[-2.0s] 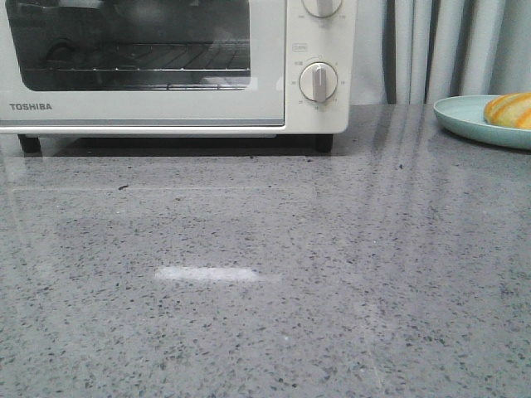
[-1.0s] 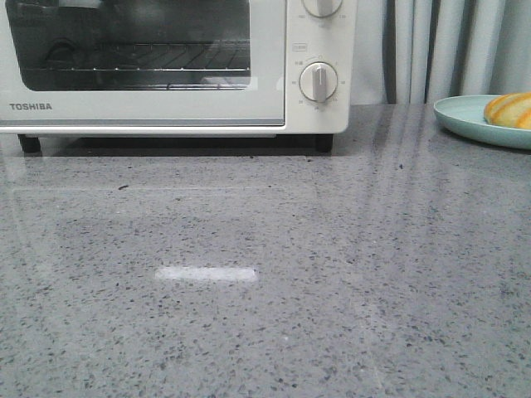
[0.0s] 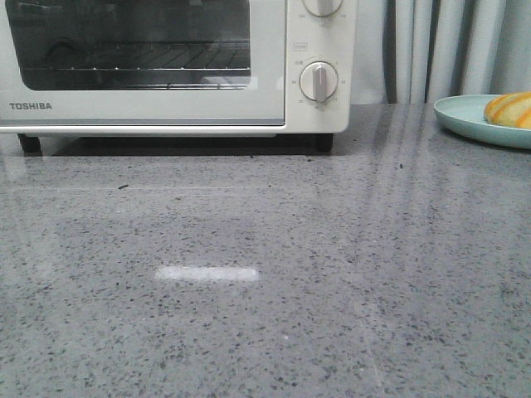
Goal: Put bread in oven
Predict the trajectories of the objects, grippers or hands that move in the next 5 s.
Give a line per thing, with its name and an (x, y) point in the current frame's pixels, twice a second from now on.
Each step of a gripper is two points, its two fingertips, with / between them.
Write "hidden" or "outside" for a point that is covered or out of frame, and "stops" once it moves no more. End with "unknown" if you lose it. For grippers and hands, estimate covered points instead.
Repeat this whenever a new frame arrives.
toaster oven door: (139, 58) (139, 58) (138, 71) (134, 102) (129, 133) (130, 148) (132, 160) (133, 164) stops
striped croissant bread: (521, 111) (521, 111) (521, 111) (521, 111) (521, 111) (521, 111) (521, 111) (521, 111) (521, 111) (521, 111) (522, 90)

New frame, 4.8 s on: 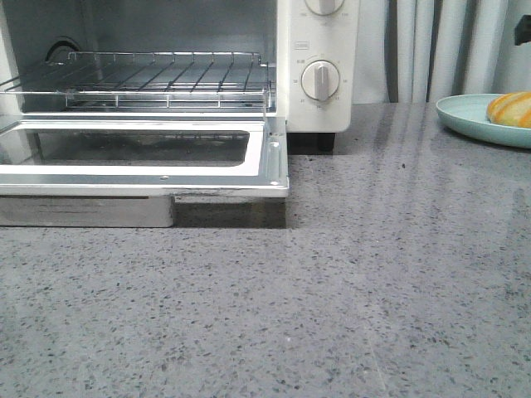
striped croissant bread: (521, 111) (523, 60) (524, 18) hidden (107, 34) (117, 44) (127, 54) (135, 61) stops
right gripper: (516, 43)/(524, 20) outside outside outside (130, 39)/(143, 27) outside outside outside outside outside outside

